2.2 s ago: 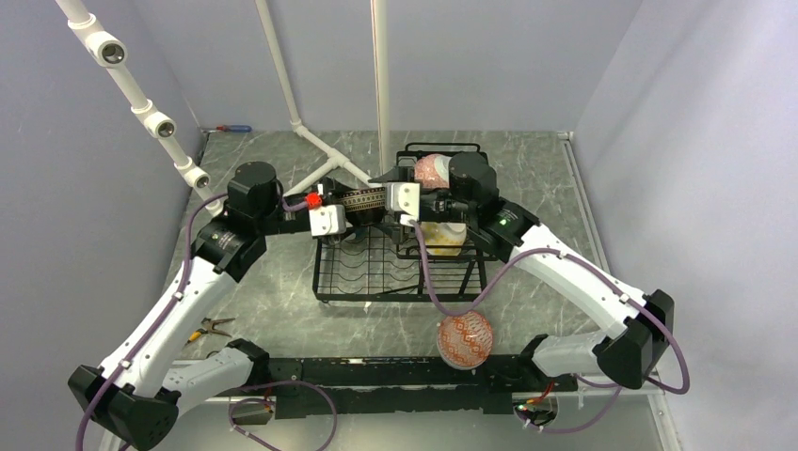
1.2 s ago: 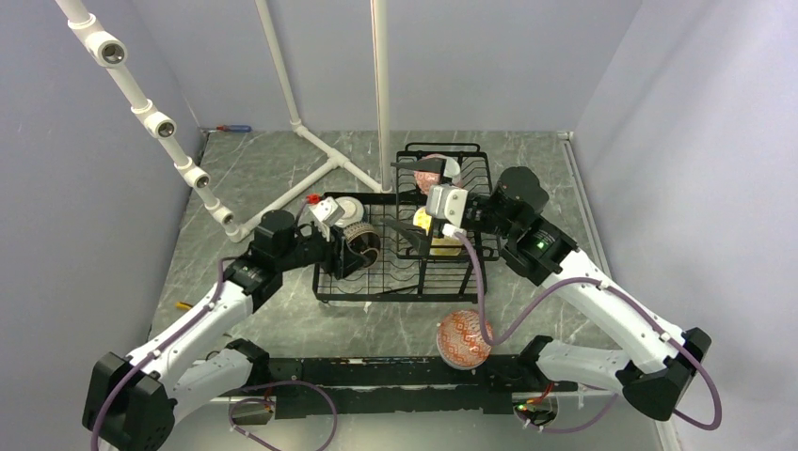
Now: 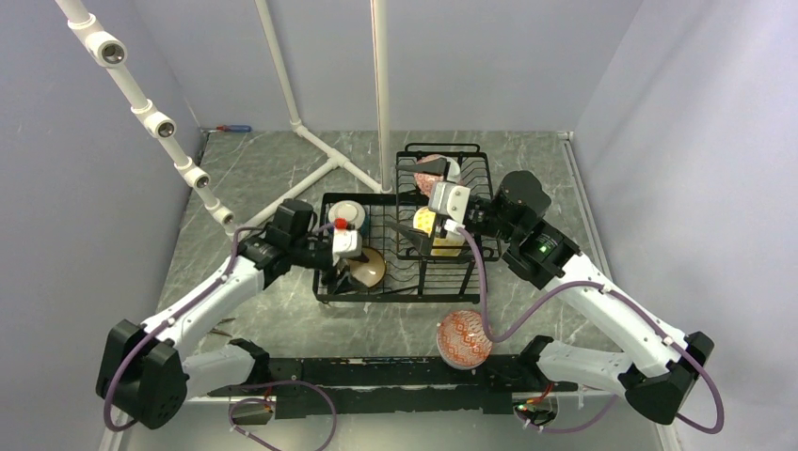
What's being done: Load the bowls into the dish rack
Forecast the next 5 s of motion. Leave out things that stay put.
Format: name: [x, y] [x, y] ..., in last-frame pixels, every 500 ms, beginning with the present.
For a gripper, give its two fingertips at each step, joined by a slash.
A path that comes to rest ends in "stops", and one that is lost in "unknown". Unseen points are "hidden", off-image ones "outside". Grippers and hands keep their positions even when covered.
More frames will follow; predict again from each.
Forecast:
dark brown patterned bowl: [365, 268] [365, 268] [365, 268] [365, 259] [361, 249] [354, 241] [352, 234] [351, 226] [351, 216] stops
robot's left gripper: [368, 261]/[367, 287] [361, 279]/[356, 301] [360, 284]/[358, 295] [360, 287]/[360, 287] [358, 272]/[358, 272] [348, 260]/[348, 260] [343, 259]/[343, 259] [341, 256]/[341, 256] [328, 216]/[328, 257] [331, 203]/[330, 237] [344, 199]/[338, 230]
robot's right gripper: [383, 220]/[395, 169] [384, 223]/[395, 172] [385, 225]/[395, 174] [386, 226]/[396, 176] [386, 229]/[396, 179] [381, 243]/[371, 201] [359, 273]/[343, 251] [350, 253]/[348, 251] [353, 247]/[352, 244] stops

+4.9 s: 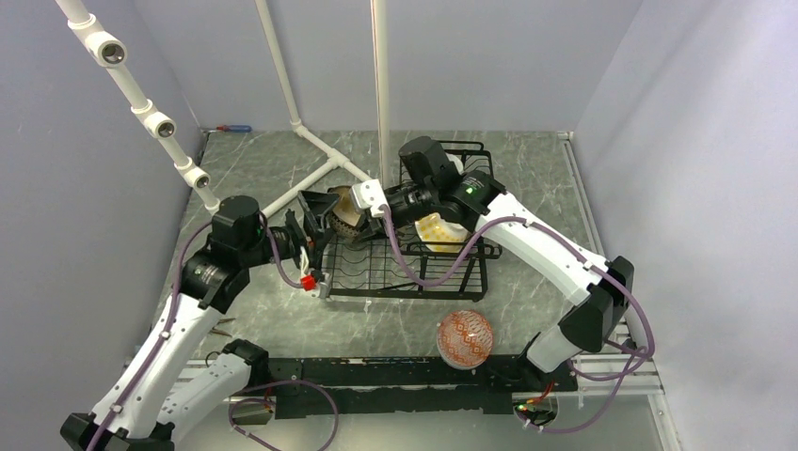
dark brown patterned bowl: [348, 212] [347, 212] [351, 222] [360, 244] [364, 266] [366, 255] [375, 249] [385, 250] [395, 255] [403, 262] [403, 264]
robot's left gripper: [341, 198]/[336, 230] [356, 208]/[348, 231] [355, 215]/[346, 239] [355, 230]/[349, 260] [358, 256]/[360, 284] [362, 251]/[370, 267] [372, 250]/[380, 259] [377, 249]/[386, 253] [390, 258]/[400, 260] [398, 262]/[410, 266] [392, 263]/[410, 270]
robot's right gripper: [351, 241]/[350, 238] [350, 244]/[349, 241] [351, 249]/[345, 228] [356, 235]/[350, 196] [360, 207]/[363, 160] [366, 206]/[372, 158] [368, 207]/[374, 160] stops

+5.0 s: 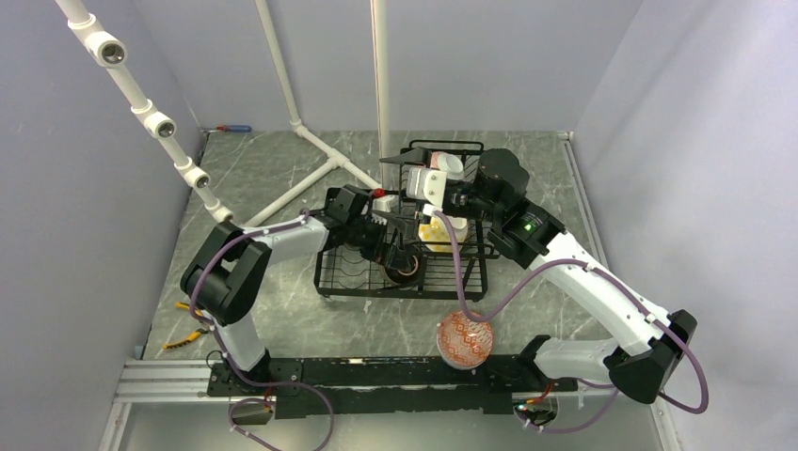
dark brown patterned bowl: [403, 264] [401, 263] [400, 257] [400, 257] [400, 257] [401, 256] [404, 253] [410, 249] [411, 248] [411, 247] [412, 241]
robot's left gripper: [391, 262]/[410, 270] [378, 252]/[400, 263] [358, 228]/[384, 243] [314, 214]/[349, 225] [345, 249]/[370, 256] [378, 275]/[396, 280] [391, 275]/[400, 276] [396, 272]/[400, 273] [399, 257]/[408, 259] [405, 253]/[411, 255] [408, 263]/[413, 264]
robot's right gripper: [373, 209]/[380, 162] [373, 210]/[380, 162] [374, 210]/[380, 162] [375, 203]/[389, 153] [393, 177]/[416, 136] [398, 181]/[421, 138] [399, 183]/[421, 140] stops

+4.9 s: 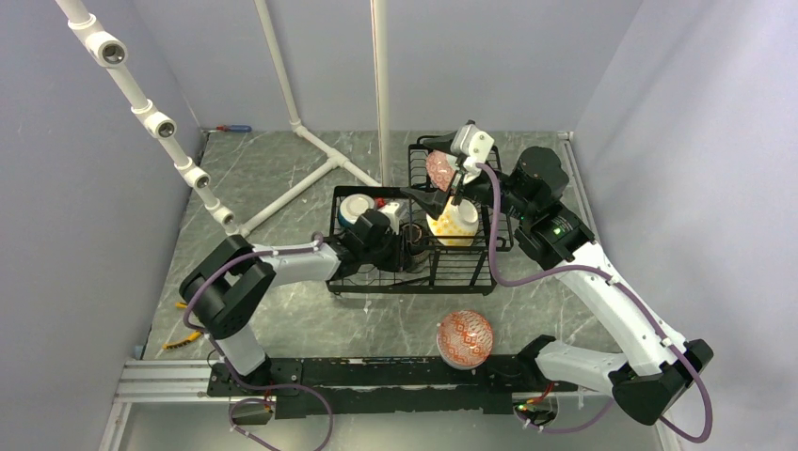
dark brown patterned bowl: [411, 243] [413, 224] [413, 221] stops
red and blue patterned bowl: [464, 339] [464, 339] [464, 339] [464, 339] [464, 339] [464, 339] [464, 339] [464, 338] [465, 333] [462, 316] [439, 281]
robot's left gripper: [408, 263]/[413, 264] [410, 241]/[415, 241] [404, 234]/[416, 235] [358, 210]/[385, 225] [378, 268]/[372, 313] [443, 332]/[419, 356] [451, 342]/[440, 350] [443, 349]/[440, 351] [443, 346]/[443, 346] [442, 337]/[442, 337] [418, 303]/[418, 303]
robot's right gripper: [401, 187]/[423, 143] [403, 188]/[425, 143] [409, 189]/[431, 144] [413, 183]/[439, 142] [441, 166]/[473, 137] [449, 163]/[481, 137] [450, 166]/[481, 140] [451, 166]/[483, 140] [452, 166]/[484, 140] [451, 170]/[481, 142] [450, 196]/[469, 147]

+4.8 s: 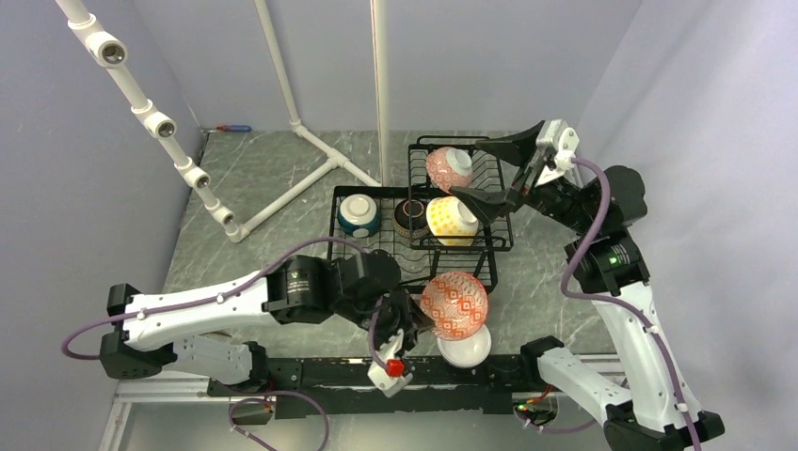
red and blue patterned bowl: [454, 305] [406, 227] [357, 194] [359, 195] [362, 196] [365, 192] [367, 185] [366, 186] [362, 200] [368, 205] [366, 209]
robot's left gripper: [431, 325]/[431, 325] [390, 255]/[390, 255] [348, 221]/[348, 221] [349, 218]/[349, 218] [348, 216]/[348, 216] [354, 197]/[346, 229] [345, 195]/[342, 236] [346, 180]/[345, 218] [351, 178]/[347, 217] [376, 199]/[367, 225] [375, 202]/[365, 228]
robot's right gripper: [451, 185]/[475, 143] [441, 201]/[451, 149] [412, 204]/[407, 153] [382, 219]/[373, 173] [365, 219]/[360, 202] [365, 219]/[364, 216] [368, 210]/[367, 206] [369, 210]/[369, 206] [367, 222]/[366, 218] [369, 229]/[368, 226] [370, 231]/[369, 227]

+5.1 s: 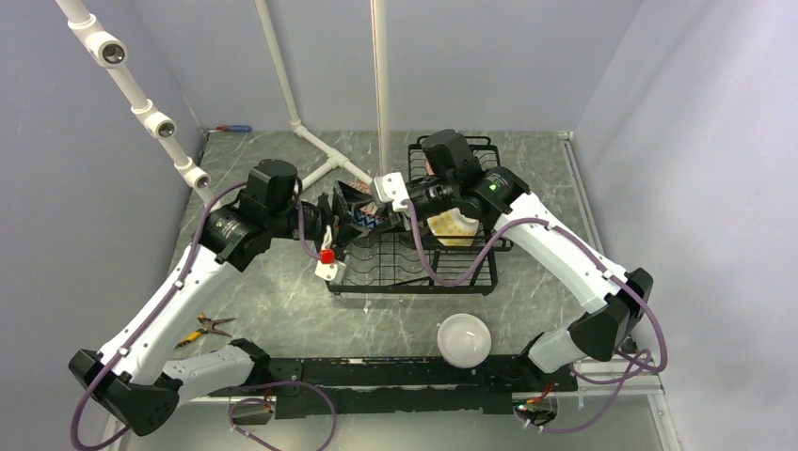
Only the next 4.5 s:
red and blue patterned bowl: [365, 209] [365, 211] [370, 219] [374, 251] [375, 247] [372, 240] [372, 252] [371, 259] stops
robot's left gripper: [374, 201]/[364, 230] [374, 202]/[365, 227] [370, 205]/[361, 230] [372, 244]/[365, 270] [373, 238]/[377, 262] [370, 233]/[381, 244] [371, 249]/[385, 248] [370, 257]/[385, 255] [369, 255]/[384, 255] [358, 256]/[384, 259]
robot's right gripper: [368, 231]/[367, 227] [368, 232]/[367, 229] [372, 242]/[365, 211] [376, 222]/[375, 178] [381, 209]/[388, 165] [383, 204]/[396, 155] stops

